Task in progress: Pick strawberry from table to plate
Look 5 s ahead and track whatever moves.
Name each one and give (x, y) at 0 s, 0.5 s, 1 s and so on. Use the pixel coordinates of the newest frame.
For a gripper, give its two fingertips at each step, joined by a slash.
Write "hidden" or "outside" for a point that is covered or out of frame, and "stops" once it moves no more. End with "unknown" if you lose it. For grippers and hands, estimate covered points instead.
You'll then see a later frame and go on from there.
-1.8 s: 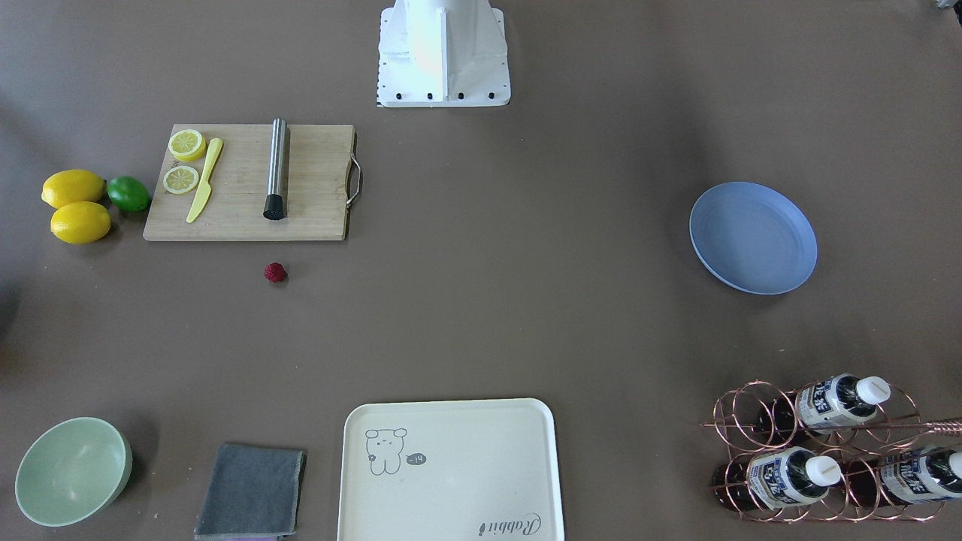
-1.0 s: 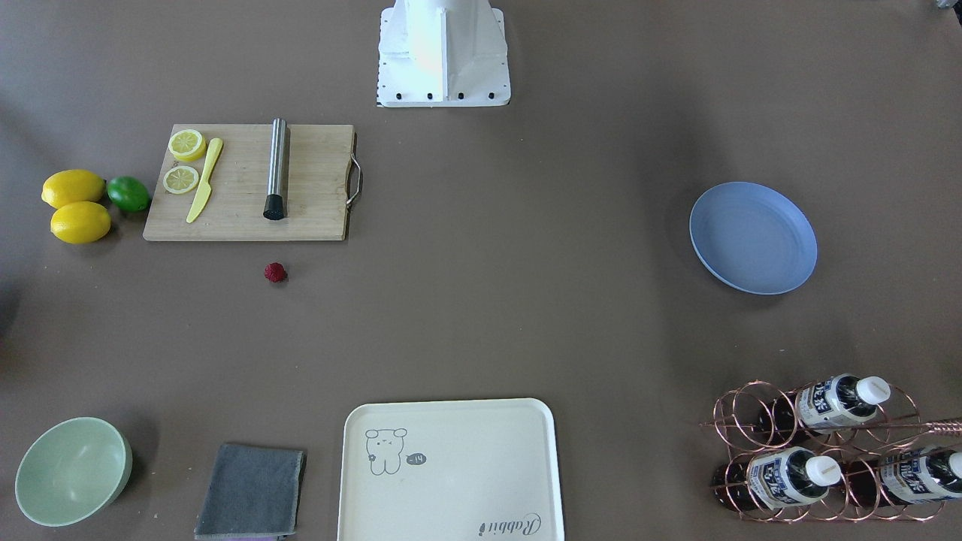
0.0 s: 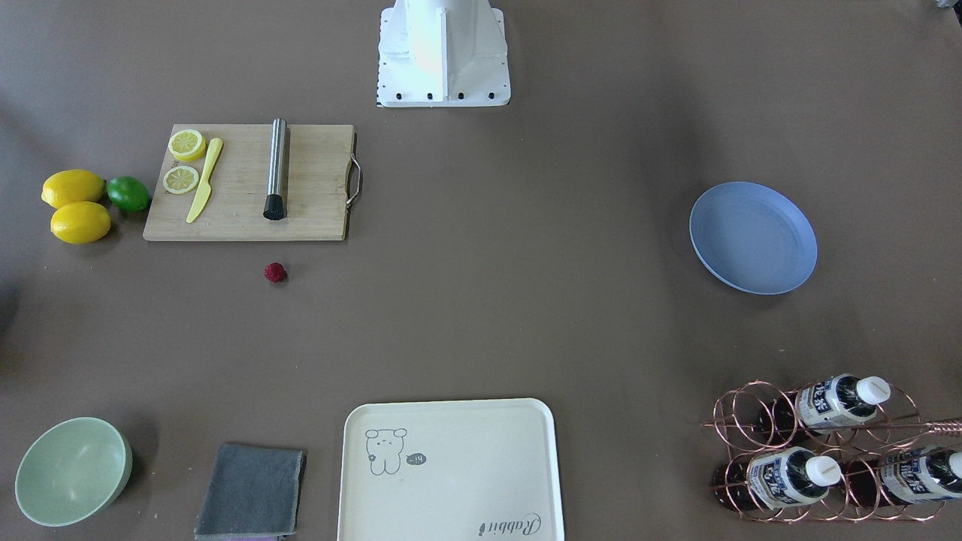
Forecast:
blue plate: (753, 237) (753, 237) (753, 237) (753, 237) (753, 237) (753, 237) (751, 237) (747, 237) (741, 237) (714, 230) (629, 219)
robot's left gripper: outside outside outside outside outside (936, 198)/(886, 190) (854, 233)/(810, 227) (819, 245)/(786, 242) (803, 244)/(794, 242) (777, 231)/(776, 231) (687, 206)/(686, 206)
robot's right gripper: outside outside outside outside outside outside outside outside outside outside (14, 211)/outside

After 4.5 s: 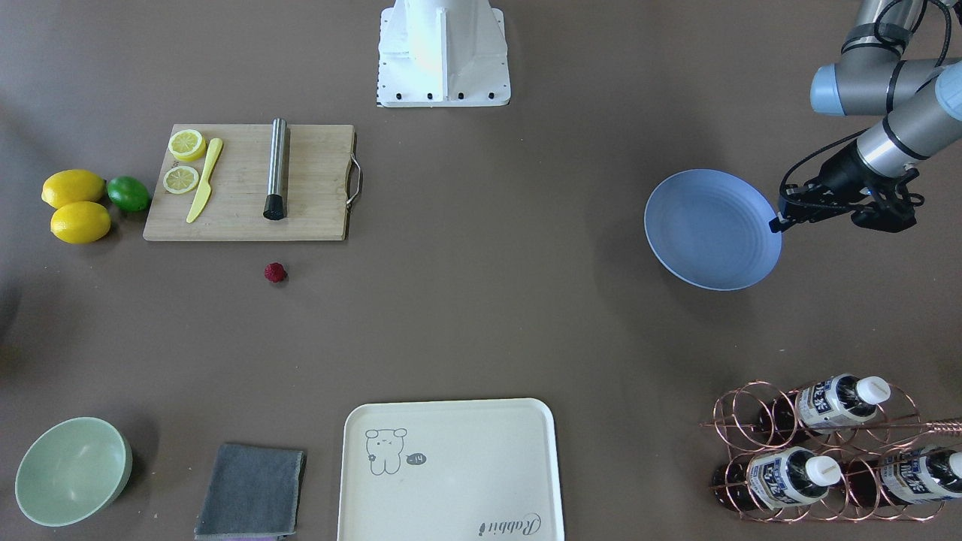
blue plate: (712, 230) (624, 219) (535, 208) (460, 200) (449, 206) stops
red strawberry: (275, 272) (275, 272) (275, 272) (275, 272) (275, 272) (275, 272) (302, 261) (333, 250) (365, 237) (427, 210) (449, 203)
robot's left gripper: (774, 230)/(773, 230) (680, 205)/(679, 205) (577, 203)/(576, 203) (520, 190)/(519, 190) (511, 196)/(509, 196) (511, 197)/(510, 197) (515, 196)/(500, 196) (525, 193)/(496, 193) (605, 222)/(575, 222) (693, 243)/(661, 242) (714, 250)/(680, 248)
robot's right gripper: outside (22, 211)/outside (145, 221)/(85, 234) (239, 230)/(182, 241) (284, 251)/(235, 259) (297, 258)/(252, 264) (291, 264)/(264, 267) (303, 263)/(285, 266) (376, 235)/(358, 238) (450, 205)/(434, 206) (465, 205)/(449, 206)

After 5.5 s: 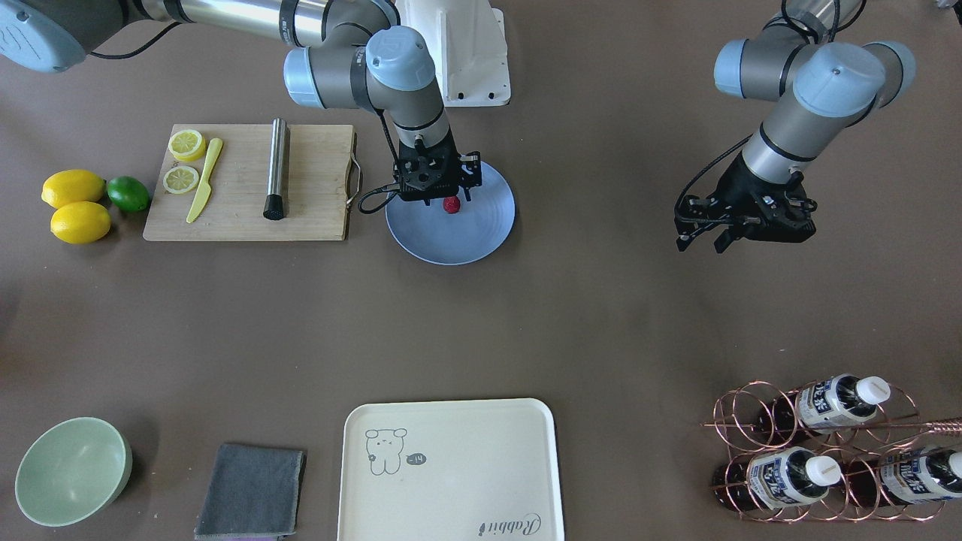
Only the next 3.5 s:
robot's left gripper: (715, 250)/(680, 248) (722, 246)/(687, 243) (820, 238)/(782, 233) outside/(935, 209) outside stops
robot's right gripper: (471, 205)/(435, 207) (431, 218)/(378, 218) (221, 240)/(160, 245) outside outside outside stops

